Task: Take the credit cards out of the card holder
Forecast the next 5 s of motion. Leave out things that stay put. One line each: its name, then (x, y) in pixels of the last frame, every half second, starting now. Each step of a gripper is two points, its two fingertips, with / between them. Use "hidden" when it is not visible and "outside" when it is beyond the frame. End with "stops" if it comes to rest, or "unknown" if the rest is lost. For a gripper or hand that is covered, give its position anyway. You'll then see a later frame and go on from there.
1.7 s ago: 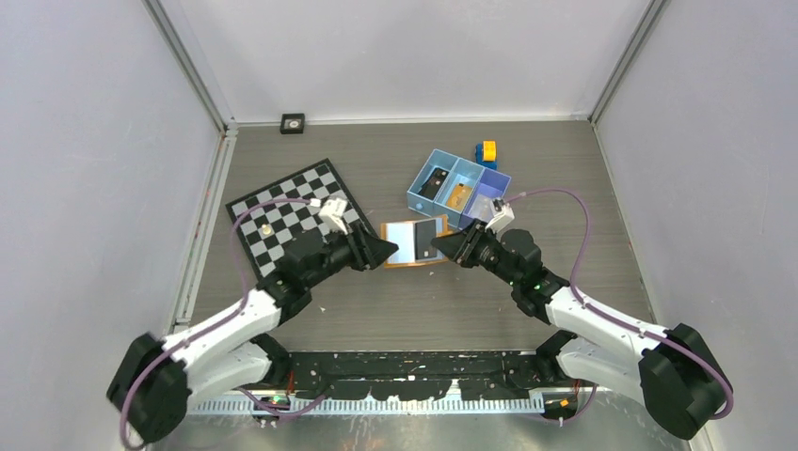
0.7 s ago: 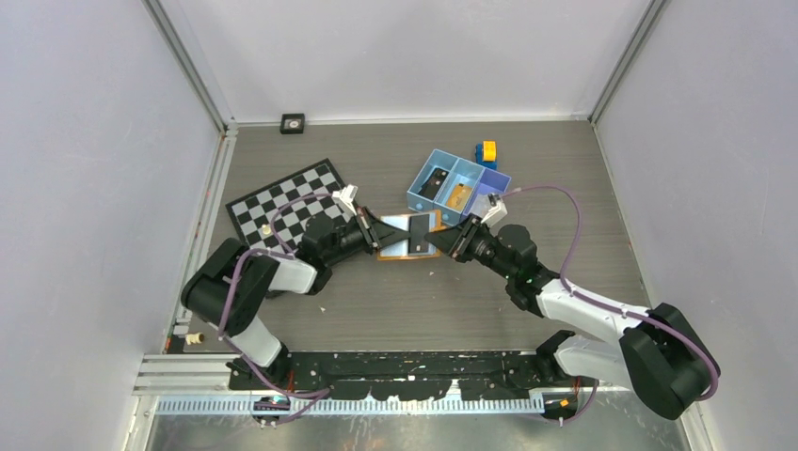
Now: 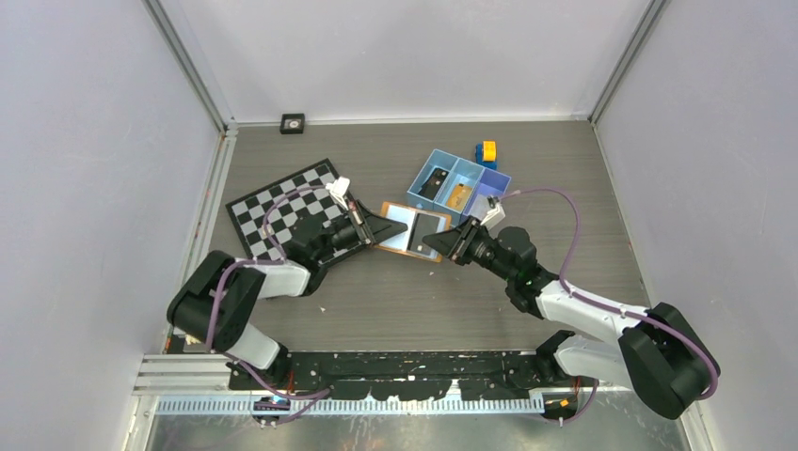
first black credit card: (424, 234) (422, 234) (422, 233) (422, 230) (419, 227) (417, 224) (416, 230) (415, 236) (414, 239) (415, 235) (395, 222)
robot's left gripper: (406, 225)/(406, 224) (406, 237)/(410, 236) (407, 238)/(409, 238) (411, 234)/(412, 233) (408, 239)/(409, 238) (409, 230)/(409, 229) (403, 232)/(403, 232) (390, 224)/(391, 224) (403, 236)/(406, 235) (406, 232)/(407, 232) (384, 220)/(384, 220)
robot's right gripper: (425, 238)/(428, 239) (422, 238)/(425, 239) (421, 237)/(423, 238) (423, 230)/(425, 231) (417, 233)/(419, 234) (418, 224)/(419, 224) (416, 233)/(419, 233) (417, 241)/(419, 241) (416, 244)/(418, 245) (418, 242)/(420, 243) (423, 224)/(425, 225)

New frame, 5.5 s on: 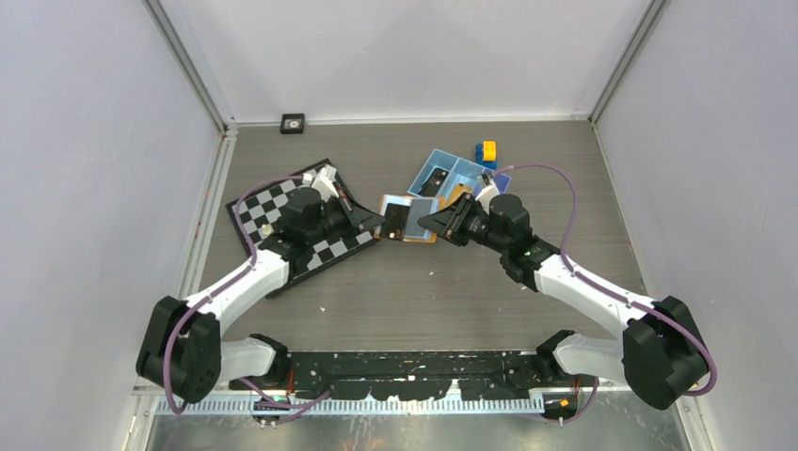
orange card holder: (409, 218) (428, 197) (453, 171) (463, 179) (467, 180) (457, 172) (435, 199) (417, 212) (404, 215) (399, 212) (397, 209)
first black credit card: (394, 222) (414, 195) (437, 170) (437, 182) stops
second black credit card: (420, 218) (439, 197) (465, 172) (474, 181) (479, 182) (468, 173) (446, 200) (428, 212) (415, 214) (411, 211) (409, 208)
robot's left gripper: (384, 219)/(384, 218) (405, 191)/(406, 191) (429, 166)/(429, 166) (430, 178)/(431, 178) (426, 174)/(426, 174) (406, 184)/(425, 173) (394, 229)/(413, 219) (404, 224)/(413, 218) (401, 220)/(402, 219) (396, 216)/(397, 215) (393, 212)/(393, 212)
robot's right gripper: (420, 221)/(422, 223) (442, 198)/(444, 201) (460, 173)/(462, 176) (469, 181)/(472, 185) (480, 182)/(483, 186) (465, 178)/(468, 181) (447, 206)/(448, 208) (429, 215)/(431, 216) (430, 216)/(437, 218) stops

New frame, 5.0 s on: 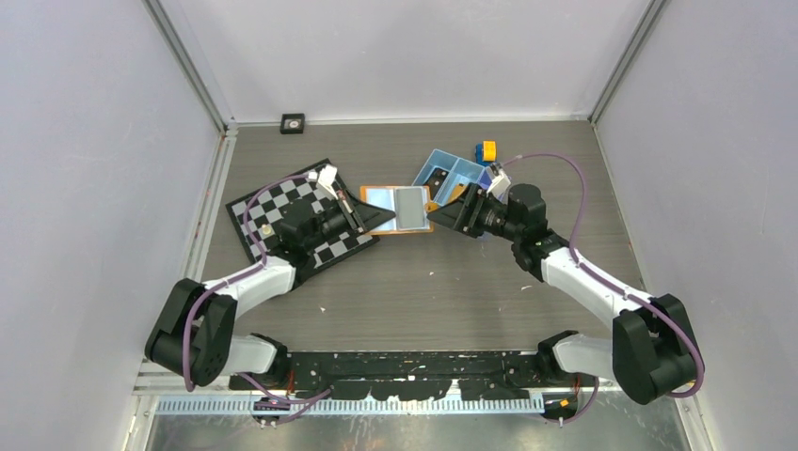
orange card holder: (397, 209) (399, 207) (400, 207) (400, 207) (401, 209) (406, 215) (409, 218) stops
second black credit card: (409, 208) (412, 205) (412, 205) (412, 206) (411, 208) (413, 215) (417, 217) stops
robot's left gripper: (393, 212)/(393, 212) (395, 210)/(396, 209) (398, 211)/(398, 210) (398, 211)/(398, 210) (398, 212)/(399, 212) (402, 220)/(403, 220) (407, 225)/(408, 225) stops
robot's right gripper: (429, 215)/(441, 221) (427, 212)/(437, 217) (429, 213)/(431, 214) (430, 216)/(431, 216) (426, 220)/(429, 220) (420, 224)/(429, 226) stops

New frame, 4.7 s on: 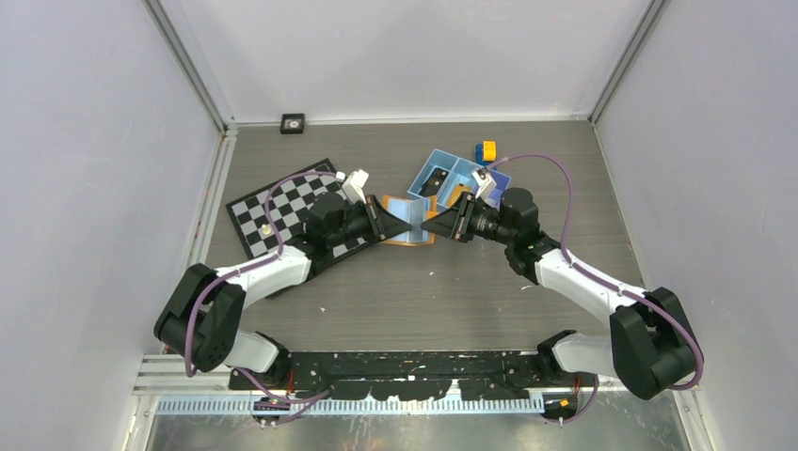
orange card holder: (409, 221) (407, 222) (407, 223) (408, 223) (407, 223) (406, 224) (408, 227) (411, 229) (415, 232) stops
second black credit card: (418, 221) (418, 222) (418, 223) (418, 223) (417, 223) (416, 223) (416, 226) (416, 228) (417, 231) (414, 235) (410, 237)
robot's left gripper: (409, 226)/(410, 226) (412, 229)/(413, 229) (410, 230)/(411, 230) (409, 230)/(410, 230) (409, 230)/(410, 230) (409, 230)/(410, 230) (404, 231)/(405, 231) (407, 233)/(408, 233) (398, 232)/(418, 230) stops
robot's right gripper: (422, 225)/(424, 226) (419, 225)/(423, 226) (420, 225)/(426, 227) (422, 226)/(424, 226) (421, 225)/(424, 226) (421, 226)/(423, 227) (424, 227)/(429, 228) (416, 234)/(427, 236) (425, 236)/(429, 237) (420, 245)/(426, 245) (427, 243)/(432, 242)

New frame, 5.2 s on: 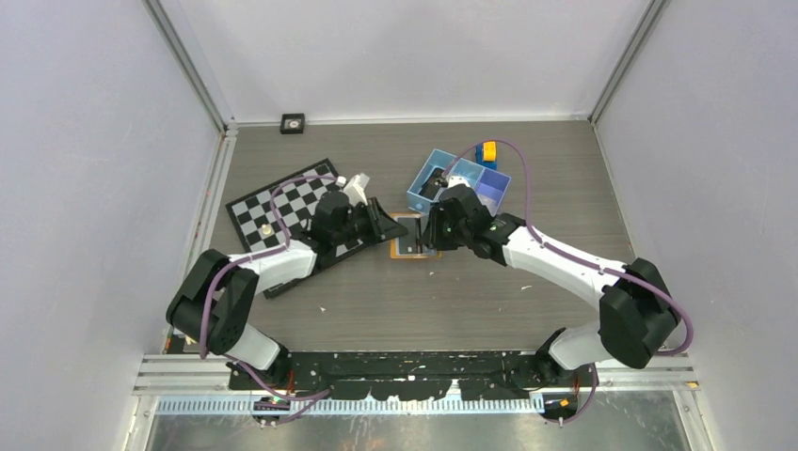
orange card holder: (415, 237) (415, 226) (407, 223) (411, 224) (414, 225) (413, 224) (414, 223) (415, 222) (417, 219) stops
second black credit card: (409, 235) (403, 227) (396, 223) (398, 225) (401, 225) (402, 223) (403, 223) (404, 222) (405, 218) (407, 214) (415, 208)
robot's left gripper: (404, 230)/(406, 229) (396, 220)/(397, 219) (388, 219)/(389, 218) (392, 219)/(393, 219) (398, 219)/(399, 219) (399, 217)/(400, 217) (402, 218)/(403, 217) (402, 216)/(403, 216) (405, 213)/(405, 212) stops
robot's right gripper: (424, 240)/(430, 239) (433, 225)/(445, 228) (446, 217)/(460, 220) (415, 230)/(422, 232) (412, 231)/(421, 233) (418, 231)/(430, 234) (419, 237)/(429, 238) (412, 230)/(421, 232) (411, 224)/(417, 226) (414, 220)/(414, 220) (424, 214)/(424, 214)

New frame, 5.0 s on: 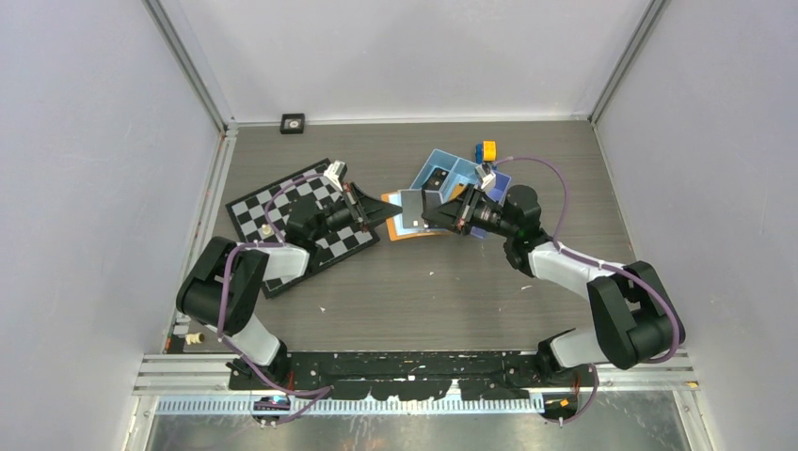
orange card holder: (415, 214) (414, 215) (408, 215) (395, 216) (381, 219) (375, 221) (373, 222) (376, 226) (379, 224) (380, 217) (382, 213)
second black credit card: (415, 208) (415, 209) (423, 208) (442, 199) (452, 187) (441, 177) (434, 181) stops
robot's left gripper: (401, 208)/(401, 208) (398, 209)/(398, 206) (395, 211)/(395, 211) (385, 210)/(385, 210) (373, 213)/(374, 212) (367, 216)/(367, 215) (365, 215)/(365, 215) (367, 219)/(367, 219) (373, 215)/(373, 214) (371, 210)/(371, 211) (368, 210)/(368, 211)
robot's right gripper: (424, 214)/(424, 214) (424, 216)/(424, 216) (425, 217)/(425, 217) (452, 208)/(452, 208) (456, 191)/(456, 191) (447, 179)/(447, 180) (437, 178)/(444, 185) (442, 189)/(460, 202) (428, 208)/(445, 218) (416, 215)/(429, 220) (413, 216)/(422, 218)

